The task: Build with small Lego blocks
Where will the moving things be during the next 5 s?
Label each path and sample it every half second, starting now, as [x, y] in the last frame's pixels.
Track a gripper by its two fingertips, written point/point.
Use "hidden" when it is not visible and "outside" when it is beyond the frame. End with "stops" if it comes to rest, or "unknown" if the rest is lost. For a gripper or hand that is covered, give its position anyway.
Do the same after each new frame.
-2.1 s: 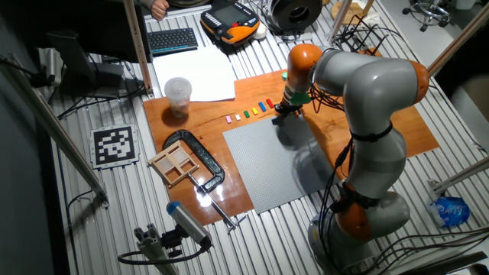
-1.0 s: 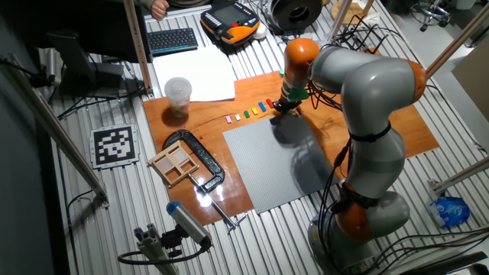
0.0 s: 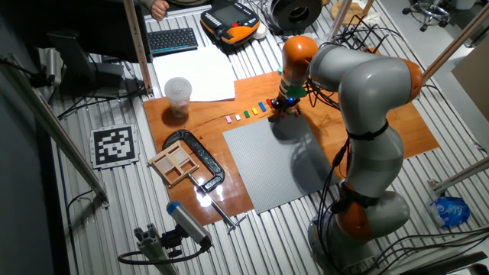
gripper: [279, 112]/[283, 111] [280, 111]/[282, 111] [280, 111]/[282, 111] [280, 111]/[282, 111] [272, 109]/[278, 107] [269, 107]/[275, 105] [268, 106]/[274, 104] [267, 105]/[273, 103] [268, 105]/[271, 104] [270, 106]/[273, 105] [273, 108]/[276, 107]

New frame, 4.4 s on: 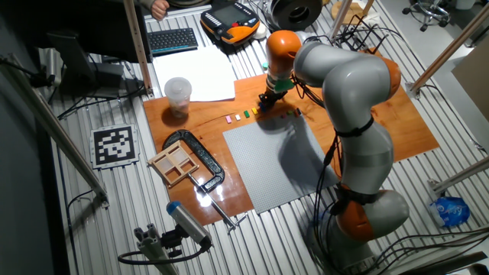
long red Lego brick: [270, 103] [272, 106] [274, 110] [275, 112] [274, 113] [275, 114] [276, 116] [277, 119] stops
gripper: [269, 105]/[272, 104] [272, 108]/[275, 107] [274, 111]/[277, 110] [274, 112]/[277, 111] [274, 112]/[277, 111] [274, 112]/[277, 111] [276, 116]/[279, 115] [276, 117]/[279, 116] stops

